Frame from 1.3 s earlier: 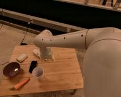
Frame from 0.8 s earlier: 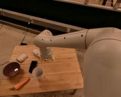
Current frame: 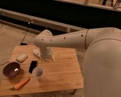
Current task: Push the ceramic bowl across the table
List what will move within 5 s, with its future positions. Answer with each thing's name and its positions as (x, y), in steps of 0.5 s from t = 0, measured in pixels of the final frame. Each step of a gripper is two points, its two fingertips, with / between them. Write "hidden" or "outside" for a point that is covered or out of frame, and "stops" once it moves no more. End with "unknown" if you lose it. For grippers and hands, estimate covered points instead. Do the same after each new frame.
robot's right gripper: (43, 64)/(55, 63) (43, 64)/(55, 63) (43, 64)/(55, 63) (43, 64)/(55, 63) (43, 64)/(55, 63) (42, 64)/(53, 61) (32, 68)/(43, 61) (26, 70)/(36, 61) (26, 70)/(36, 61) (26, 70)/(35, 61) (24, 74)/(31, 63)

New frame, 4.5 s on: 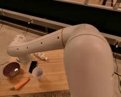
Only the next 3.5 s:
dark purple ceramic bowl: (12, 70) (12, 70) (11, 70) (7, 70) (1, 70) hidden hidden hidden
robot's right gripper: (26, 70)/(35, 61) (24, 74)/(31, 63) (23, 76)/(27, 65) (19, 75)/(21, 65) (2, 77)/(5, 66) (4, 76)/(7, 66) (12, 70)/(17, 59) (12, 70)/(16, 59)

